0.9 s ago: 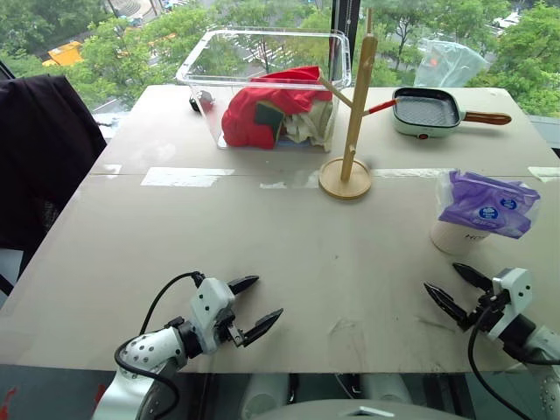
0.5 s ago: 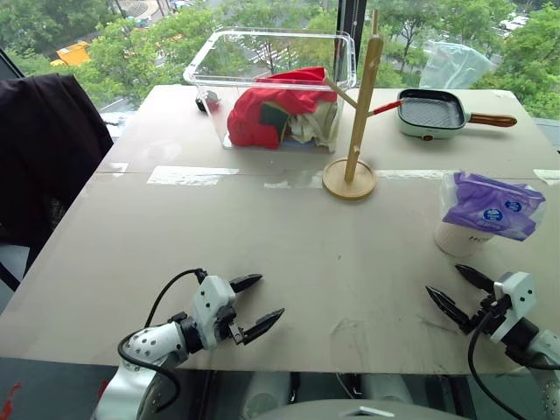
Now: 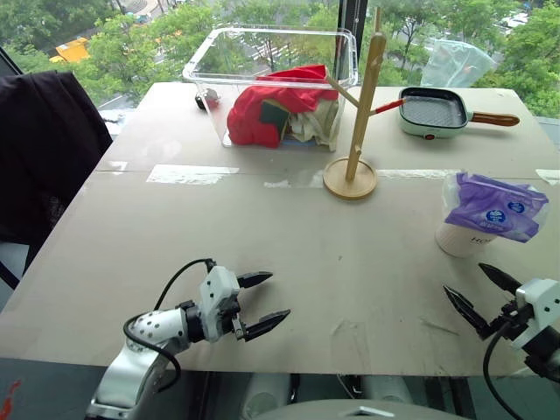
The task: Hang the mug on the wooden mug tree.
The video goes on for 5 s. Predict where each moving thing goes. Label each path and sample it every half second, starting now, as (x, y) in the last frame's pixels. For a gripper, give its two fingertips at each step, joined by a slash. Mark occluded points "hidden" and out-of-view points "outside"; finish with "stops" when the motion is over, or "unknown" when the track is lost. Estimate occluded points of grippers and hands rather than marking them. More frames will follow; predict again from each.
purple tissue pack: (494, 207) (493, 205) (496, 205) (496, 203) hidden (549, 264) (549, 264) (549, 264) (549, 264) (549, 264) hidden
pale pink mug: (473, 227) (471, 225) (473, 226) (473, 226) (473, 226) (469, 224) (468, 223) (464, 220) (462, 219) (460, 208) (435, 174)
left gripper: (273, 274)/(291, 310) (324, 213)/(335, 261) (332, 217)/(339, 268) (342, 216)/(349, 269) (384, 203)/(394, 256) (402, 213)/(410, 264) (401, 215)/(410, 266) (380, 207)/(396, 253) (377, 204)/(393, 251) (368, 199)/(387, 242) (333, 178)/(361, 207)
right gripper: (479, 263)/(443, 285) (489, 187)/(443, 228) (466, 196)/(441, 230) (465, 205)/(459, 221) outside (551, 238)/(548, 247) (537, 232)/(506, 236) (508, 221)/(482, 230) (493, 211)/(480, 228) (482, 214)/(476, 221) (454, 159)/(450, 165)

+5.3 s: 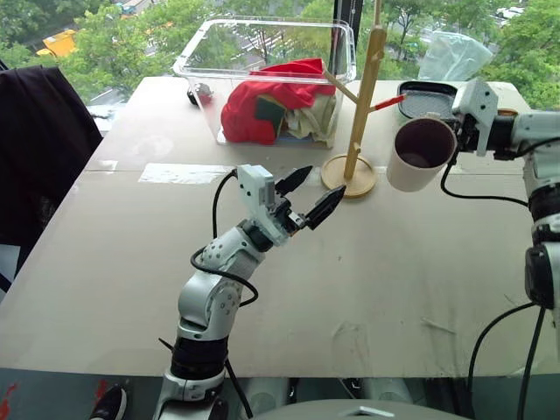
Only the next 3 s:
pale pink mug: (421, 153) (407, 138) (391, 128) (383, 129) (378, 137) (384, 138) (391, 136)
left gripper: (312, 166)/(346, 186) (305, 160)/(341, 180) (300, 158)/(338, 177) (296, 154)/(336, 173) (296, 152)/(336, 171) (303, 154)/(342, 176) (307, 155)/(346, 178)
right gripper: (437, 126)/(435, 132) (421, 108)/(418, 115) (401, 97)/(398, 104) (392, 97)/(389, 105) (391, 92)/(384, 111) (419, 78)/(403, 114) (445, 84)/(428, 117)

